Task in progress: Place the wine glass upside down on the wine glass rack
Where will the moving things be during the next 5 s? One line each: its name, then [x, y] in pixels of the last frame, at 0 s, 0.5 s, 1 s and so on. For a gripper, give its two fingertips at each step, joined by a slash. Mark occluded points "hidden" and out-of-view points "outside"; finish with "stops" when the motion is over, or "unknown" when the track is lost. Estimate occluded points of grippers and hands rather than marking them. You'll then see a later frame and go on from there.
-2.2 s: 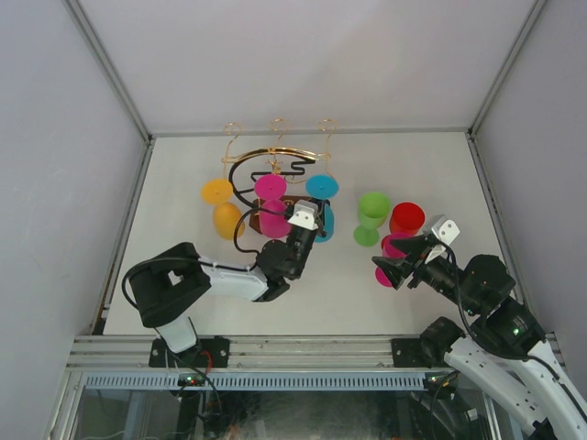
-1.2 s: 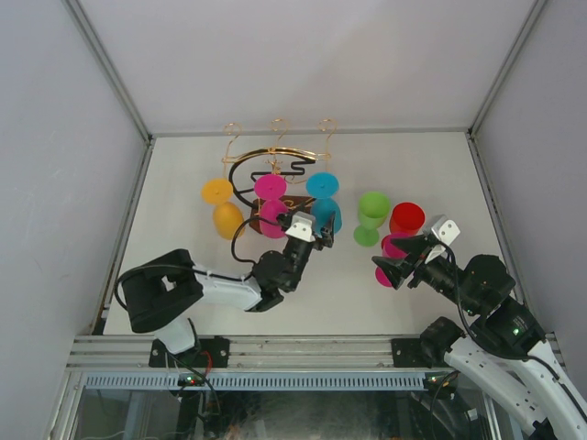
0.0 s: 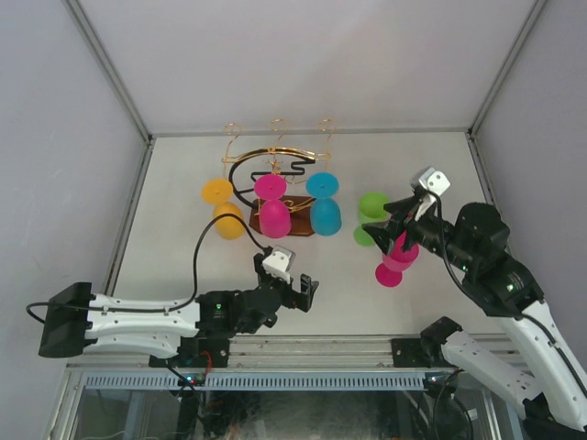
gold wine glass rack: [279, 185] [279, 185] [279, 185] [279, 185] [279, 185] [278, 185] [277, 185] [280, 184] [286, 183] [291, 183] [293, 183]
blue wine glass: [325, 204] [325, 204] [325, 204] [325, 204] [325, 204] [324, 204] [303, 216] [288, 219] [271, 219] [264, 209] [260, 205]
orange wine glass: [224, 209] [224, 209] [224, 209] [224, 209] [224, 209] [223, 208] [209, 197] [207, 184] [214, 165] [236, 143] [242, 137]
pink wine glass: [273, 206] [273, 206] [273, 206] [273, 206] [273, 206] [273, 206] [255, 206] [246, 200] [241, 188] [249, 173] [250, 169]
robot's left gripper: [287, 267]/[316, 281] [265, 271]/[294, 280] [265, 274]/[293, 282] [262, 277]/[290, 284] [261, 278]/[289, 285] [260, 278]/[287, 286] [257, 278]/[285, 284] [249, 278]/[278, 282] [242, 278]/[271, 280] [239, 278]/[268, 279] [229, 277]/[259, 277]
robot's right gripper: [363, 223]/[383, 205] [347, 184]/[367, 165] [325, 163]/[340, 141] [298, 159]/[306, 137] [290, 166]/[297, 146] [289, 159]/[293, 152] [282, 162]/[284, 157] [279, 164]/[283, 159] [281, 160]/[287, 157] [289, 155]/[295, 153] [289, 154]/[296, 153]

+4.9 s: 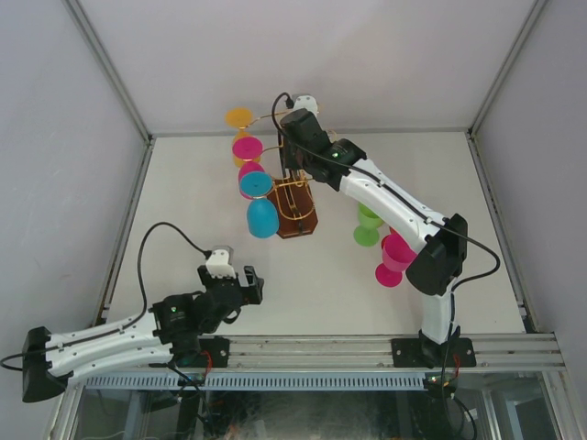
blue wine glass: [260, 205] [260, 205] [260, 205] [260, 205] [260, 205] [260, 205] [260, 205] [260, 205] [260, 205] [256, 203] [249, 198]
orange wine glass: [242, 137] [242, 137] [242, 137] [242, 137] [242, 137] [242, 137] [242, 137] [242, 137] [242, 137] [247, 135] [256, 131]
robot's left gripper: [231, 278]/[261, 279] [210, 267]/[241, 263] [167, 226]/[205, 220] [194, 174]/[238, 175] [237, 161]/[277, 164] [267, 154]/[302, 157] [280, 151]/[304, 153] [284, 155]/[301, 156] [285, 151]/[300, 152] [287, 154]/[298, 155] [284, 153]/[292, 154]
robot's right gripper: [290, 154]/[296, 153] [281, 136]/[302, 135] [322, 156]/[353, 150] [352, 175]/[386, 168] [366, 187]/[401, 182] [372, 194]/[407, 190] [374, 195]/[409, 191] stops

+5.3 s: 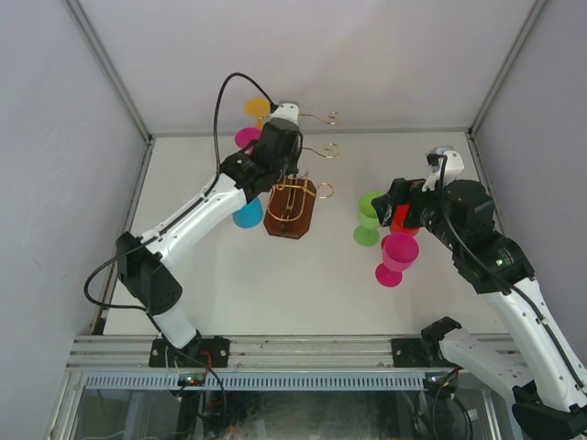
blue wine glass: [244, 195] [236, 189] [236, 182] [239, 174] [238, 167] stops
orange wine glass: [262, 128] [274, 128] [295, 130] [312, 134] [319, 136] stops
pink wine glass: [252, 159] [256, 157] [268, 155] [277, 153] stops
robot's left gripper: [284, 156]/[290, 157] [280, 159]/[285, 161] [281, 164]/[285, 167] [283, 165]/[287, 169] [278, 162]/[281, 167] [271, 150]/[284, 172] [251, 129]/[279, 152] [216, 165]/[249, 176] [190, 203]/[224, 212] [189, 209]/[223, 216] [186, 209]/[221, 216]
robot's right gripper: [375, 200]/[410, 195] [375, 201]/[410, 196] [377, 203]/[412, 198] [379, 205]/[415, 199] [383, 206]/[419, 201] [385, 209]/[421, 203] [389, 212]/[427, 207] [393, 230]/[429, 227] [390, 249]/[426, 250] [382, 245]/[418, 247] [381, 246]/[417, 249]

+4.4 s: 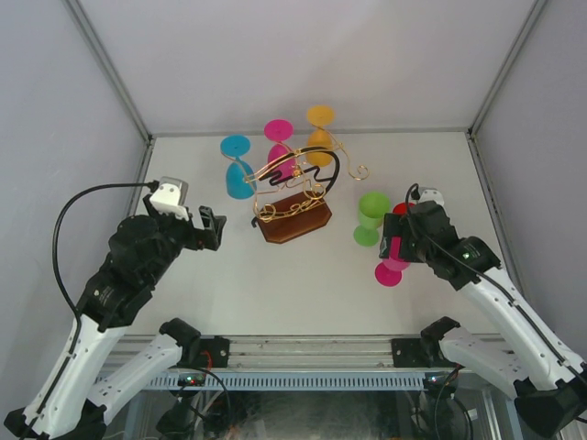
pink wine glass: [396, 258] [395, 258] [391, 260] [381, 259] [362, 250] [359, 235] [356, 228] [359, 224] [351, 224] [350, 225] [333, 234]
robot's left gripper: [190, 209]/[224, 216] [187, 209]/[221, 216] [182, 215]/[217, 221] [177, 217]/[214, 219] [205, 217]/[238, 221] [252, 219]/[282, 226] [283, 225]/[306, 232] [274, 219]/[298, 225] [291, 224]/[313, 232] [304, 225]/[310, 227] [301, 221]/[301, 221]
robot's right gripper: [382, 246]/[419, 247] [382, 247]/[418, 249] [383, 246]/[413, 249] [365, 256]/[392, 252] [350, 244]/[374, 239] [357, 228]/[377, 225] [358, 222]/[373, 217] [364, 217]/[381, 214] [354, 217]/[371, 214] [353, 221]/[368, 216] [351, 226]/[369, 217]

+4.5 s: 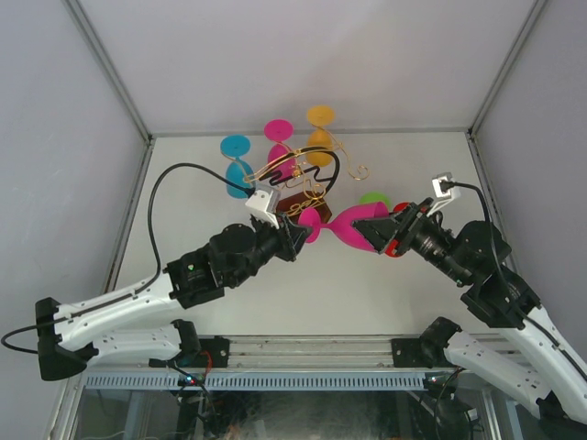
pink wine glass: [349, 225] [331, 235] [313, 245] [295, 264] [284, 266] [286, 279] [296, 293] [284, 299] [282, 289] [283, 265] [277, 255]
robot's left gripper: [306, 225]/[310, 227] [299, 220]/[299, 220] [271, 230]/[271, 230] [260, 239]/[260, 239] [251, 238]/[251, 238] [260, 247]/[260, 247] [275, 256]/[275, 256] [280, 259]/[280, 259] [272, 239]/[281, 262] [248, 220]/[277, 247] [257, 224]/[284, 246]
robot's right gripper: [353, 221]/[368, 216] [351, 227]/[370, 217] [377, 228]/[404, 212] [357, 221]/[389, 197] [316, 249]/[332, 207] [299, 262]/[301, 227] [292, 262]/[291, 238] [290, 255]/[289, 249] [295, 250]/[295, 249] [307, 236]/[307, 234] [304, 223]/[305, 222]

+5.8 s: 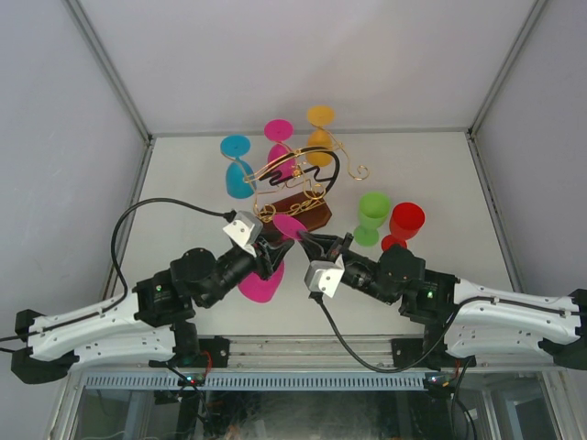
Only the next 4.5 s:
pink wine glass: [270, 261] [271, 269] [271, 276] [274, 277] [276, 271] [280, 273] [281, 282] [279, 284] [273, 283] [269, 283]
robot's left gripper: [283, 232]/[292, 239] [291, 242]/[291, 242] [287, 253]/[287, 253] [285, 257]/[285, 257] [287, 253]/[287, 253] [293, 256]/[293, 256] [297, 266]/[297, 266] [299, 270]/[299, 270] [288, 258]/[288, 258] [285, 262]/[285, 262]
robot's right gripper: [296, 235]/[297, 233] [296, 241]/[297, 238] [310, 259]/[317, 239] [319, 260]/[327, 240] [320, 260]/[328, 240] [322, 261]/[330, 241] [321, 263]/[329, 243] stops

